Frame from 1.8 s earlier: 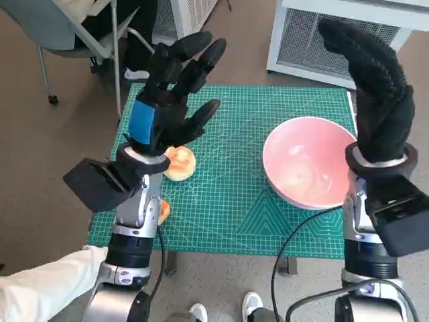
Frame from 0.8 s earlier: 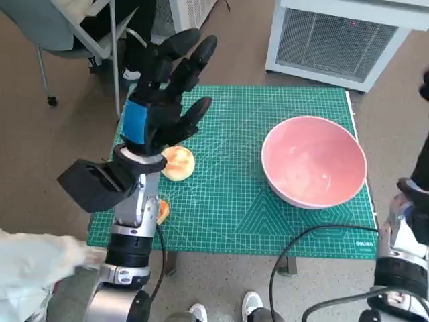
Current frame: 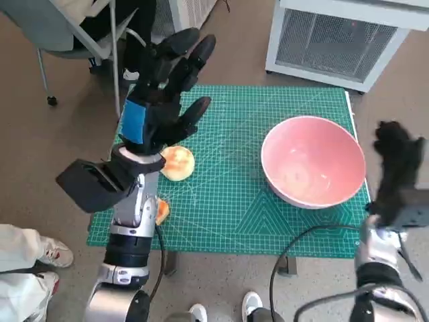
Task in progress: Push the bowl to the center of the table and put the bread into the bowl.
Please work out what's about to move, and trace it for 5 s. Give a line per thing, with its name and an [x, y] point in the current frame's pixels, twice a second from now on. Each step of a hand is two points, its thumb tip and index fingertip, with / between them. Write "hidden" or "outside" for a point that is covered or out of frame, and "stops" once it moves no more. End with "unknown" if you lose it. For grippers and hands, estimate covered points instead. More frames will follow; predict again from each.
pink bowl: [314, 162] [304, 160] [283, 156] [261, 153] [252, 152] stops
left robot hand: [208, 99]/[213, 37] [202, 101]/[206, 39] [191, 104]/[193, 42] [181, 109]/[180, 49] [169, 119]/[165, 61] [145, 145]/[153, 86] [129, 180]/[155, 128] [119, 210]/[160, 167] [124, 215]/[163, 179] [130, 217]/[167, 189] [136, 212]/[166, 188]
right robot hand: [422, 140]/[383, 124] [389, 128]/[361, 119] [365, 115]/[338, 108] [340, 99]/[314, 96] [330, 89]/[303, 89] [357, 64]/[320, 50] [356, 44]/[320, 34] [349, 30]/[314, 28] [349, 32]/[314, 30] [349, 33]/[314, 31] [349, 35]/[315, 32]

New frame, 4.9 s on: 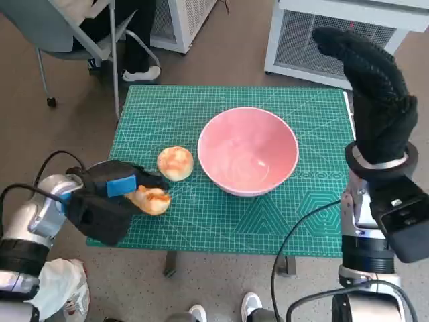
long striped bread: [144, 197] [138, 199] [138, 154] [218, 105] [227, 124] [236, 144] [244, 152] [251, 152] [255, 152] stops
left robot hand: [137, 212]/[168, 186] [129, 213]/[160, 195] [129, 170]/[164, 146] [204, 126]/[245, 93] [216, 140]/[252, 111] [227, 154]/[259, 130] [215, 152]/[246, 120] [188, 138]/[220, 91] [167, 137]/[197, 84] [163, 153]/[188, 109] [169, 169]/[192, 133]
right robot hand: [350, 35]/[315, 32] [348, 36]/[313, 34] [351, 38]/[316, 35] [351, 40]/[318, 38] [355, 42]/[321, 40] [359, 45]/[325, 41] [361, 45]/[327, 42] [363, 45]/[328, 42] [361, 45]/[327, 42] stops

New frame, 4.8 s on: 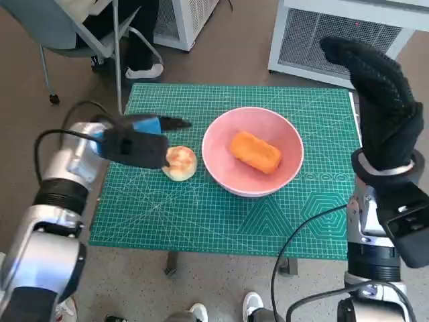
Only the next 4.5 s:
round bread bun: [178, 164] [178, 164] [177, 166] [180, 138] [224, 93] [234, 111] [236, 144] [237, 169] stops
left robot hand: [168, 164]/[190, 125] [171, 176]/[194, 146] [169, 175]/[196, 152] [169, 147]/[197, 125] [214, 108]/[243, 81] [226, 119]/[258, 89] [230, 143]/[266, 110] [237, 151]/[276, 107] [223, 83]/[234, 2] [198, 64]/[191, 0]
right robot hand: [357, 44]/[322, 42] [362, 43]/[327, 40] [363, 45]/[328, 42] [365, 46]/[330, 43] [364, 47]/[329, 44] [364, 47]/[329, 44] [364, 47]/[329, 44] [364, 47]/[329, 44] [370, 35]/[334, 32] [372, 13]/[333, 12]

